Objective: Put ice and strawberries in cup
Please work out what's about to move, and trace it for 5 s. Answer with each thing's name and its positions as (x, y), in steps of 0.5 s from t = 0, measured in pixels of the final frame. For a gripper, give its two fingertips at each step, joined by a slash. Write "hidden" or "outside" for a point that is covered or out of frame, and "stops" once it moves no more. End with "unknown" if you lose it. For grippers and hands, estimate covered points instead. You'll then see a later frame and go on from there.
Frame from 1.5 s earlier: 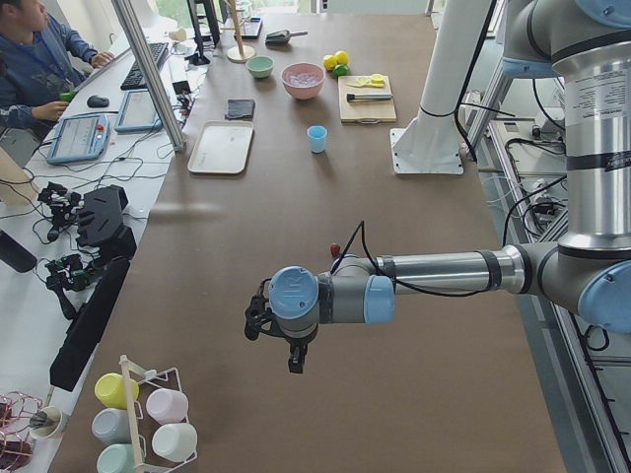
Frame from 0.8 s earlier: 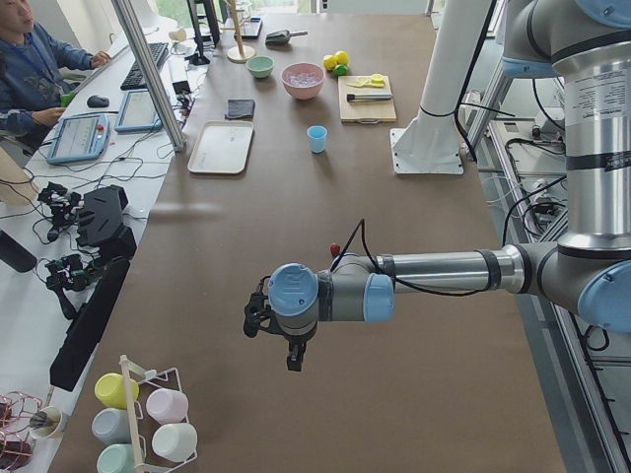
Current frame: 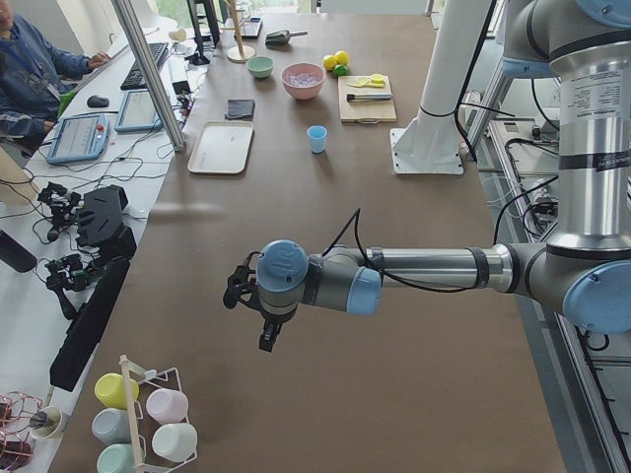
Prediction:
clear ice cube: (312, 80) (312, 80) (312, 80) (312, 80) (312, 80) (312, 80) (312, 80) (308, 79) (305, 78) (301, 76) (307, 96)
robot's left gripper: (271, 342)/(284, 307) (261, 324)/(277, 290) (260, 316)/(277, 285) stops
robot's right gripper: (316, 2)/outside (310, 5)/outside (304, 20)/(303, 13) (301, 46)/(303, 37) (308, 71)/(309, 61) (310, 77)/(310, 68) (310, 78)/(309, 74) (307, 80)/(306, 76) (303, 74)/(303, 72) (297, 69)/(297, 67) (302, 94)/(303, 91)

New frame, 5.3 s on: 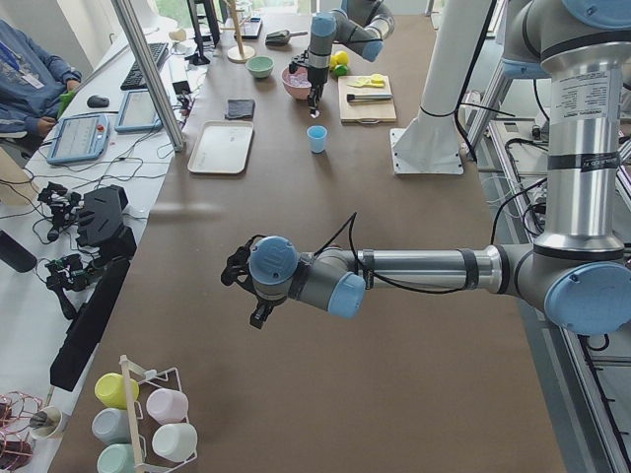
robot's right gripper: (310, 112)/(312, 109) (317, 119)/(318, 116) (314, 120)/(315, 117) (312, 123)/(314, 120) (310, 124)/(313, 116) (297, 107)/(301, 95) (293, 85)/(295, 74) (293, 73)/(293, 62) (295, 72)/(295, 63) (297, 76)/(297, 69) (298, 76)/(297, 71)

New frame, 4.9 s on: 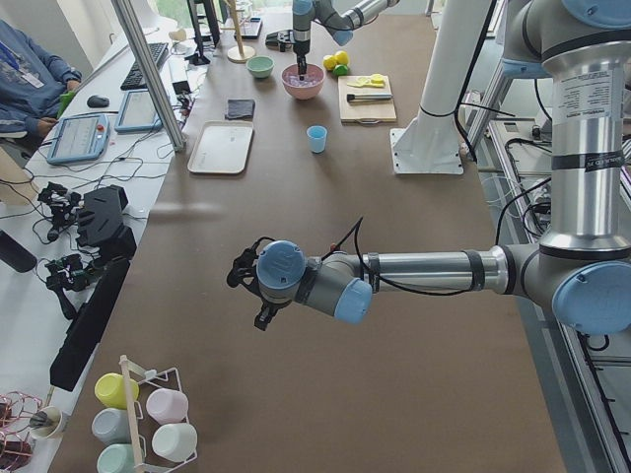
clear ice cube: (302, 80) (301, 79) (301, 79) (300, 80) (299, 84) (298, 87) (301, 94) (308, 109) (315, 124) hidden hidden
robot's right gripper: (299, 77)/(297, 71) (297, 75)/(295, 70) (297, 75)/(295, 70) (298, 77)/(296, 72) (297, 72)/(295, 69) (292, 70)/(292, 68) (300, 99)/(301, 96) (311, 121)/(313, 117) (314, 123)/(316, 120) (309, 118)/(314, 107) (296, 95)/(298, 83)

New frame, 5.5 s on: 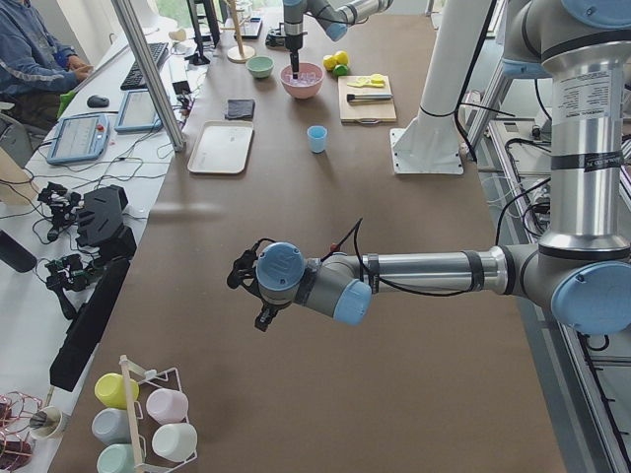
clear ice cube: (299, 83) (299, 83) (299, 83) (299, 83) (299, 83) (299, 83) (298, 81) (296, 76) (299, 86) (306, 105) (312, 120)
robot's right gripper: (292, 76)/(290, 65) (294, 74)/(292, 63) (295, 77)/(292, 67) (296, 81)/(294, 72) (296, 82)/(295, 74) (296, 83)/(295, 76) (295, 81)/(295, 78) (293, 75)/(292, 72) (291, 70)/(291, 67) (300, 96)/(302, 93) (311, 119)/(313, 116)

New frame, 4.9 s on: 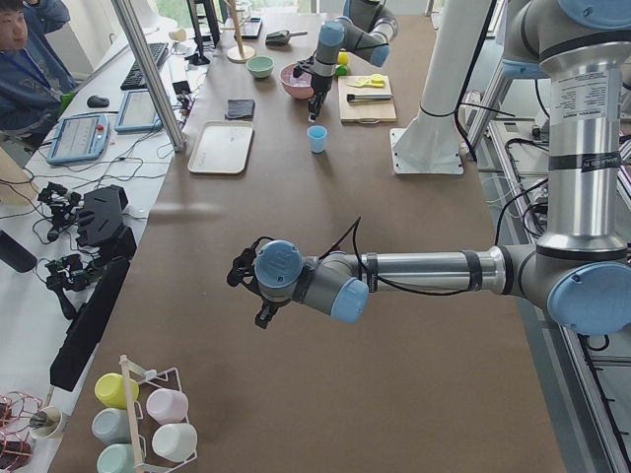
robot's left gripper: (268, 318)/(285, 287) (268, 318)/(285, 287) (268, 317)/(285, 287) (262, 304)/(279, 274) (271, 265)/(282, 238) (293, 245)/(302, 221) (309, 246)/(317, 224) (319, 251)/(327, 230) (328, 255)/(336, 234) stops
robot's right gripper: (310, 117)/(312, 114) (312, 121)/(314, 117) (305, 112)/(311, 101) (291, 80)/(292, 68) (290, 45)/(287, 33) (310, 15)/(306, 5) (321, 11)/(318, 1) stops

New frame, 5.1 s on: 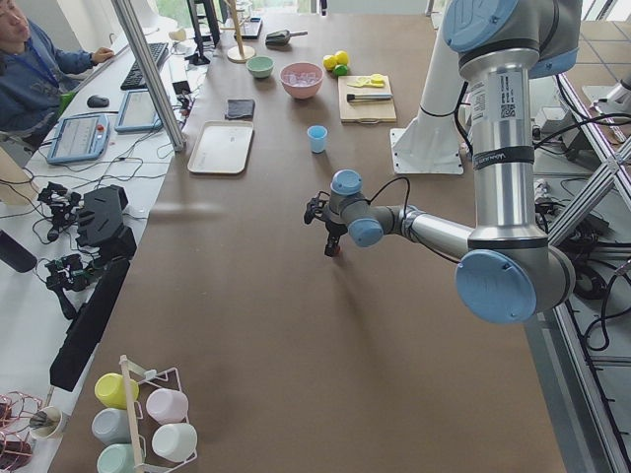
red strawberry: (335, 249) (334, 234) (333, 223) hidden hidden hidden hidden hidden hidden hidden hidden
robot's left gripper: (329, 255)/(335, 239) (330, 248)/(333, 240) (324, 208)/(327, 200) (316, 152)/(317, 143) (317, 127)/(318, 118) (316, 120)/(316, 111) (313, 119)/(314, 110) (313, 124)/(315, 101) (310, 131)/(312, 108) (287, 171)/(291, 148) (262, 239)/(275, 214)

